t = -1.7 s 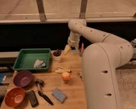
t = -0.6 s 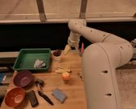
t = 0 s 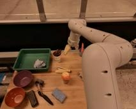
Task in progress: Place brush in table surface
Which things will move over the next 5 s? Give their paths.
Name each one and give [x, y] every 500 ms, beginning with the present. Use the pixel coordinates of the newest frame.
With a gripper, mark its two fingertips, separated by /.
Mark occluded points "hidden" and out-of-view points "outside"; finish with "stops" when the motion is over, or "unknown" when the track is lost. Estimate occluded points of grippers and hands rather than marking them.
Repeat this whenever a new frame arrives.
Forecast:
robot's right gripper: [65, 55]/[75, 50] [65, 56]/[74, 51] [55, 63]/[64, 56] [45, 71]/[55, 62] [45, 71]/[55, 62] [41, 80]/[50, 69] [38, 89]/[47, 78] [38, 89]/[46, 78] [37, 94]/[45, 82] [38, 96]/[47, 85] [37, 98]/[47, 87]

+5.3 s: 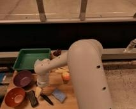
black-handled dish brush: [44, 92] [44, 92] [42, 93] [44, 89] [46, 86] [49, 82] [53, 77] [54, 76] [51, 79] [47, 82] [43, 81]
robot's right gripper: [38, 98]/[47, 87] [41, 94]/[44, 91] [41, 95]/[42, 94] [42, 93]/[42, 93] [45, 86]/[46, 85] [48, 85]/[49, 84] [51, 79]/[52, 78] [52, 78]/[53, 77] [50, 82]/[51, 81] [46, 85]/[47, 84] [38, 88]/[43, 82]

